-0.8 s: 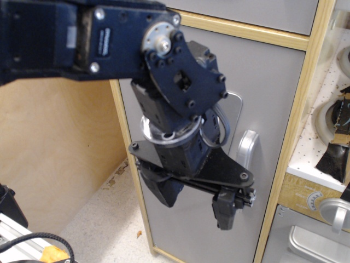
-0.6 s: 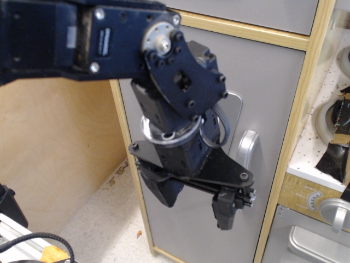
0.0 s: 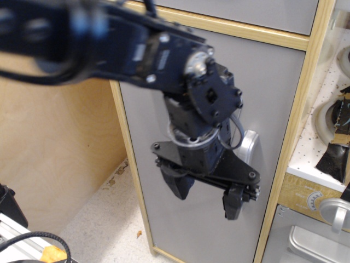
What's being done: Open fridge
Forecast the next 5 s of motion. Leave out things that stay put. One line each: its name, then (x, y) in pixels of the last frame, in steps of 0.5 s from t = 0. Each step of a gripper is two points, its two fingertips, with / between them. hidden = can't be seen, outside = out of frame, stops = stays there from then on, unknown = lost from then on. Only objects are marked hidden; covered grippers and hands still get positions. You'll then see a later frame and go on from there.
gray toy fridge door: (203, 144) (203, 144) (203, 144) (203, 144) (196, 149) (189, 153) (190, 153) (191, 152) (191, 152) (188, 153) (176, 154)
black robot gripper: (183, 199)/(231, 219) (203, 177)/(245, 194) (217, 168)/(254, 181) (230, 159)/(263, 168) (215, 173)/(242, 180) (200, 193)/(224, 202) (214, 218)/(256, 235) (241, 232)/(298, 258) (301, 198)/(338, 222) (303, 158)/(343, 180) (265, 155)/(308, 179)

